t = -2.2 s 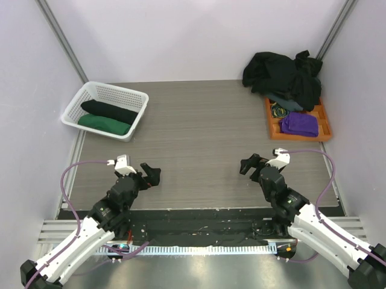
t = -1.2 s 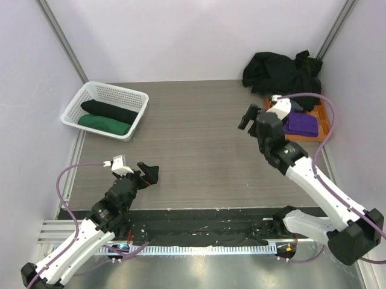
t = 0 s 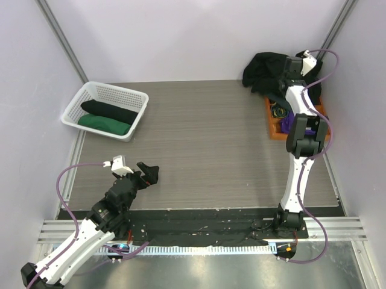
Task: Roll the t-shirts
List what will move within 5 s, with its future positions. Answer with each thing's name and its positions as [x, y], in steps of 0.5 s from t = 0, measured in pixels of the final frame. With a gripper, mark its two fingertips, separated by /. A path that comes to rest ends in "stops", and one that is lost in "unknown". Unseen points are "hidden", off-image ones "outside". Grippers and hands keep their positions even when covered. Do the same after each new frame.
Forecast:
black printed t-shirt: [280, 76] [282, 65] [284, 54] [258, 73] [228, 117] [206, 148] [206, 148] [200, 141] [207, 128] [220, 114] [235, 125]
robot's left gripper: [141, 171]/[157, 166] [141, 171]/[157, 166] [141, 171]/[158, 166] [142, 171]/[158, 166] [145, 173]/[162, 170] [147, 174]/[164, 172] [147, 173]/[164, 171] [147, 173]/[164, 171] [157, 170]/[172, 172] [165, 162]/[182, 163] [184, 154]/[199, 155]
robot's right gripper: [284, 78]/[286, 80] [297, 50]/[297, 51] outside [251, 50]/[255, 52] [246, 131]/[254, 134] [240, 163]/[248, 165] [235, 172]/[240, 172] [219, 145]/[219, 145] [210, 96]/[210, 96] [231, 53]/[231, 53] [243, 55]/[243, 55]

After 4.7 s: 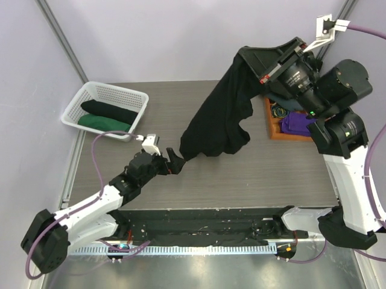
black printed t-shirt: [224, 110] [240, 131] [240, 135] [240, 139] [233, 144] [224, 151] [211, 171] [207, 170] [203, 169] stops
robot's left gripper: [168, 159]/[185, 160] [187, 158]/[201, 159] [197, 159]/[207, 159] [202, 152]/[202, 152] [168, 121]/[168, 121] [108, 123]/[108, 123] [148, 133]/[148, 133] [138, 137]/[160, 133] [137, 158]/[157, 152] [140, 168]/[158, 160] [139, 169]/[157, 161]
robot's right gripper: [241, 49]/[241, 49] [243, 57]/[243, 57] [251, 64]/[251, 64] [262, 81]/[262, 81] [295, 97]/[295, 97] [354, 97]/[354, 97] [259, 91]/[259, 91] [233, 117]/[250, 120] [226, 161]/[238, 165] [204, 201]/[211, 196] [179, 236]/[186, 225]

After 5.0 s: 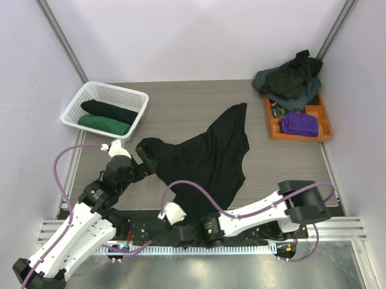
black printed t-shirt: [202, 169] [202, 169] [202, 168] [202, 160] [204, 153] [208, 150] [209, 151] [209, 151] [209, 151] [209, 151] [205, 129]
robot's left gripper: [139, 169]/[157, 161] [139, 168]/[157, 161] [139, 169]/[157, 161] [141, 170]/[159, 162] [151, 171]/[167, 165] [150, 170]/[165, 166] [143, 172]/[155, 168] [146, 172]/[154, 169] [151, 167]/[151, 167] [143, 147]/[143, 147] [126, 96]/[126, 96]
robot's right gripper: [178, 236]/[186, 225] [179, 237]/[186, 226] [185, 233]/[185, 233] [208, 160]/[208, 160] [257, 116]/[257, 116] [262, 105]/[262, 105] [260, 104]/[260, 104] [262, 107]/[263, 107] [262, 109]/[262, 109] [254, 110]/[254, 110] [276, 55]/[276, 55]

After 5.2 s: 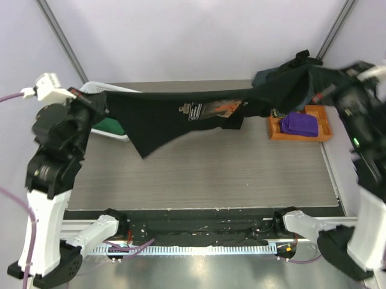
black printed t-shirt: [202, 112] [223, 150] [210, 119] [200, 83] [204, 116] [206, 144] [206, 144] [206, 141] [206, 139] stops
robot's left gripper: [105, 92]/[105, 92] [87, 83]/[87, 83] [138, 83]/[138, 83] [121, 40]/[121, 40] [154, 139]/[154, 139] [143, 162]/[143, 161] [142, 170]/[142, 170] [139, 168]/[139, 168] [139, 161]/[139, 161] [137, 155]/[137, 155] [137, 152]/[137, 152]
robot's right gripper: [313, 66]/[313, 66] outside [277, 51]/[277, 51] [301, 10]/[301, 10] [265, 142]/[265, 143] [256, 174]/[256, 174] [257, 166]/[257, 166] [259, 142]/[260, 142] [256, 129]/[256, 129] [256, 123]/[256, 123] [257, 119]/[257, 119]

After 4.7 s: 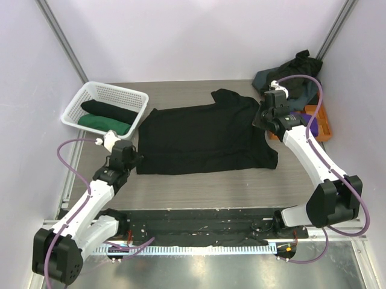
robot's left gripper: [138, 153]/[138, 153] [138, 151]/[138, 151] [138, 147]/[138, 147] [139, 147]/[139, 147] [138, 146]/[138, 146] [137, 145]/[137, 145] [137, 147]/[137, 147] [131, 152]/[139, 146] [129, 168]/[138, 159] [133, 177]/[140, 169] [134, 175]/[140, 167]
robot's right gripper: [256, 121]/[256, 121] [256, 117]/[256, 117] [255, 114]/[255, 114] [253, 112]/[253, 112] [252, 114]/[252, 114] [249, 109]/[249, 109] [247, 111]/[247, 111] [244, 115]/[251, 118] [260, 147]/[266, 152] [267, 160]/[272, 167] [269, 156]/[272, 165]

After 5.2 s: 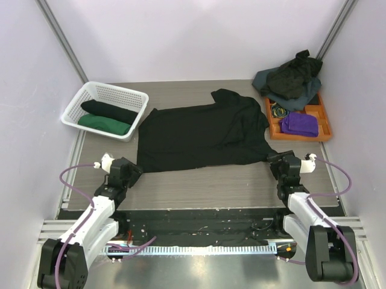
black printed t-shirt: [206, 133] [206, 133] [206, 134] [207, 136] [209, 138] [205, 139] [200, 135] [202, 138] [208, 143] [211, 136] [208, 131]
robot's left gripper: [135, 175]/[141, 167] [137, 175]/[142, 167] [139, 169]/[140, 167] [136, 158]/[136, 158] [131, 157]/[131, 157] [134, 176]/[134, 176] [132, 163]/[132, 162] [131, 167]/[131, 167] [128, 163]/[128, 163] [102, 110]/[102, 110] [115, 72]/[115, 71]
robot's right gripper: [271, 154]/[275, 164] [271, 157]/[272, 160] [273, 158]/[273, 158] [274, 156]/[275, 156] [279, 145]/[279, 145] [275, 177]/[275, 178] [266, 138]/[267, 139] [274, 167]/[274, 167] [282, 162]/[282, 162] [325, 98]/[325, 98] [288, 60]/[289, 61]

